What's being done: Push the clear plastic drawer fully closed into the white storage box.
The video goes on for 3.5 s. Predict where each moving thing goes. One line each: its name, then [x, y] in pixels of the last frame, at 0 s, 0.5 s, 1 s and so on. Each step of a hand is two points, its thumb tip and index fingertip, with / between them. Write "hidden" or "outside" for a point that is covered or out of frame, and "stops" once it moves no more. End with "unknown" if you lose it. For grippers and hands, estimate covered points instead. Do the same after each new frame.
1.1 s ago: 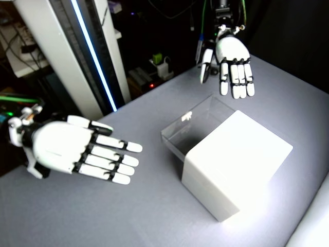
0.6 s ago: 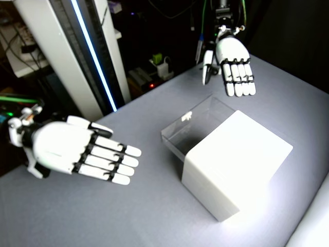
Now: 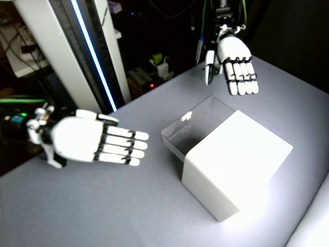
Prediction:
clear plastic drawer: [202, 133] [202, 133] [202, 133] [210, 139] [218, 145] [225, 150] stops
left robot hand: [118, 122]/[149, 136] [141, 105]/[171, 112] [153, 99]/[186, 102] [154, 104]/[192, 108] [155, 109]/[199, 115] [153, 113]/[200, 121] [141, 115]/[182, 125] [130, 116]/[164, 129]
right robot hand: [208, 84]/[234, 95] [217, 85]/[238, 93] [209, 83]/[240, 94] [213, 84]/[240, 94] [217, 85]/[240, 94] [220, 85]/[240, 93] [218, 84]/[241, 91] [217, 83]/[242, 89]

